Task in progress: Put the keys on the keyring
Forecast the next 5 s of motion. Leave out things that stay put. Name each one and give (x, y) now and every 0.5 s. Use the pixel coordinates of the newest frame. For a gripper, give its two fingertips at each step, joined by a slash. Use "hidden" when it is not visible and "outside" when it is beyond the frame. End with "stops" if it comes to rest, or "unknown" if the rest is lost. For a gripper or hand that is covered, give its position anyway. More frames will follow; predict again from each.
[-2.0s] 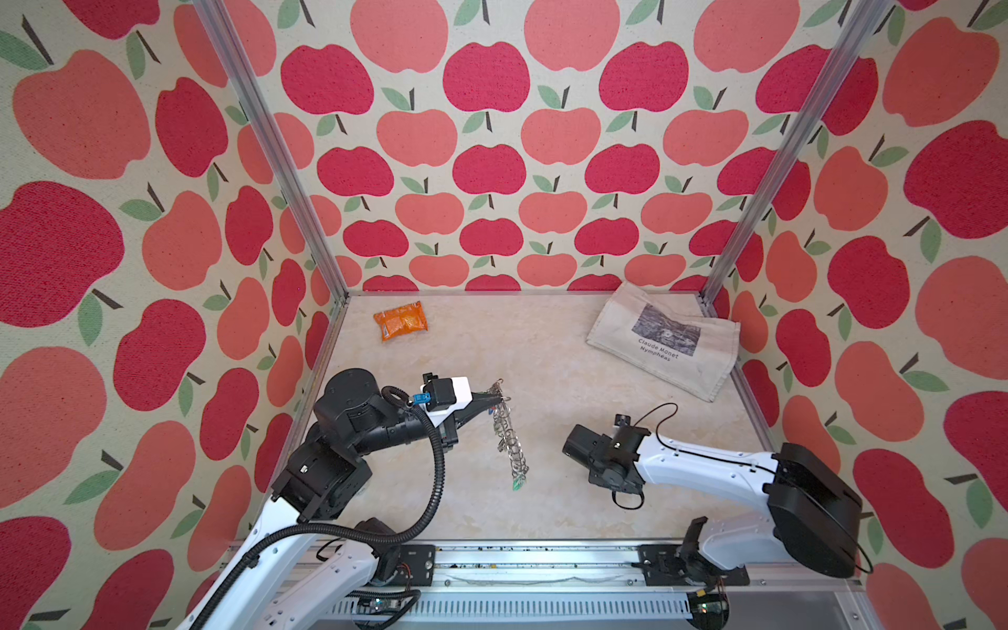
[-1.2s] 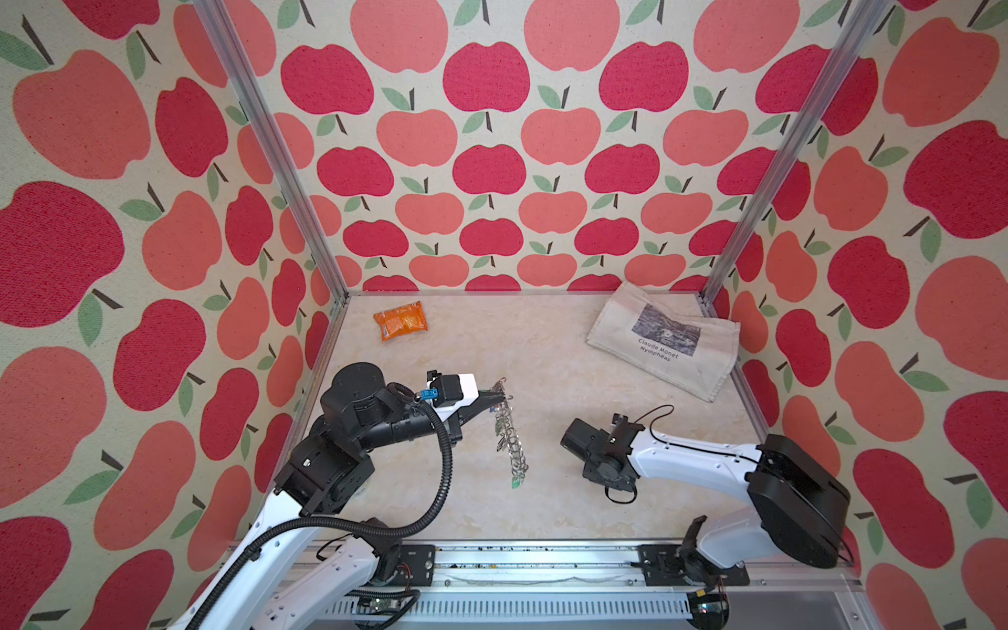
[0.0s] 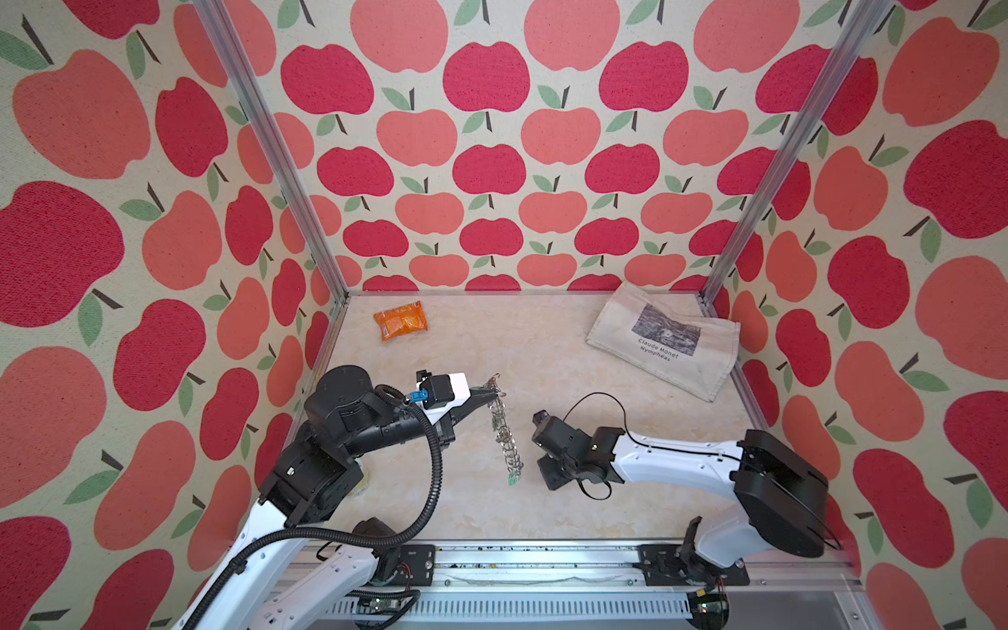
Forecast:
key with green tag: hidden hidden hidden (554, 468) (554, 468) (554, 468) (554, 469) (554, 469) (554, 470) (558, 461) (564, 442)
left gripper: (498, 391)/(498, 395) (491, 392)/(491, 396) (490, 391)/(490, 395) (490, 391)/(490, 395) (489, 393)/(489, 398) (487, 396)/(487, 401) (485, 397)/(485, 402) (485, 396)/(485, 401) (485, 395)/(485, 400) (490, 392)/(490, 397) (517, 401)/(517, 406)
right gripper: (547, 461)/(553, 477) (547, 475)/(554, 490) (556, 493)/(562, 507) (558, 486)/(563, 500) (560, 480)/(563, 489) (559, 478)/(560, 485) (556, 479)/(558, 487) (556, 478)/(558, 486) (556, 477)/(558, 484) (557, 459)/(559, 466) (562, 429)/(562, 434)

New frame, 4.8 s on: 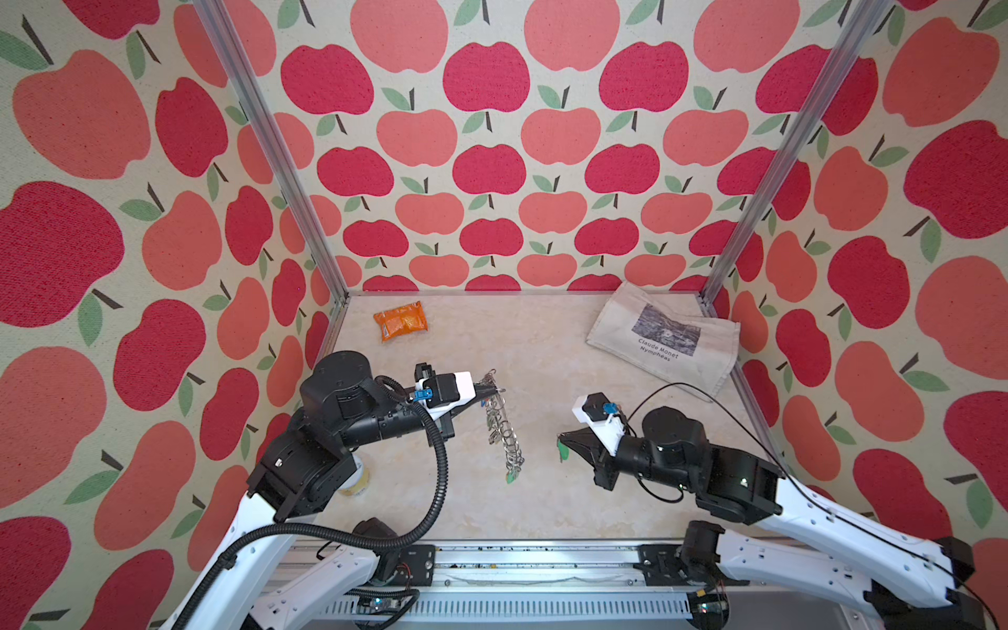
metal keyring holder with rings and keys: (502, 425) (535, 446) (532, 440) (542, 455) (544, 451) (540, 446) (544, 447) (545, 445) stops
key with green tag: (562, 447) (566, 437) (569, 438) (561, 424) (556, 424) (558, 428) (559, 427) (558, 427) (560, 425) (562, 424) (566, 421)
left gripper: (498, 387)/(498, 392) (538, 414)/(538, 419) (542, 415)/(542, 420) (545, 416)/(545, 421) (545, 412)/(545, 417) (544, 409)/(544, 414) (547, 409)/(547, 414) stops
right gripper: (559, 435)/(559, 439) (565, 425)/(565, 429) (566, 425)/(566, 430) (555, 412)/(555, 417) (551, 411)/(551, 416) (553, 412)/(553, 417) (554, 411)/(554, 416) (555, 411)/(555, 416) (558, 411)/(558, 416) stops

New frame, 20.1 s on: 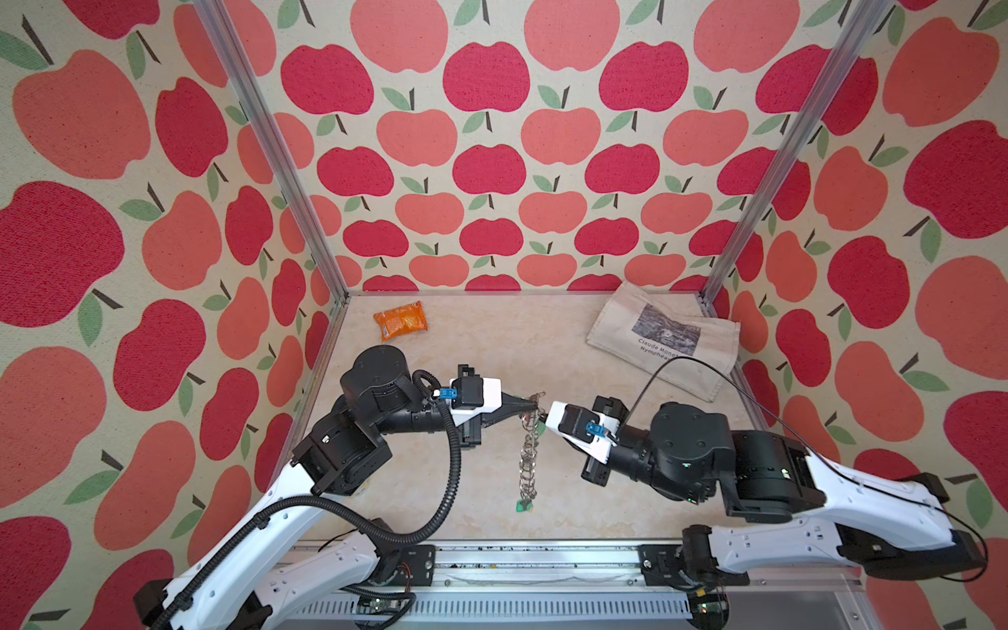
metal keyring holder with rings and keys: (531, 449) (529, 436) (534, 433) (527, 445) (521, 433) (513, 439) (515, 444) (523, 450) stops
right gripper: (540, 414)/(540, 419) (561, 405)/(554, 425) (548, 402)/(543, 419) (548, 390)/(541, 406) (533, 401)/(530, 411) (530, 404)/(529, 410) stops

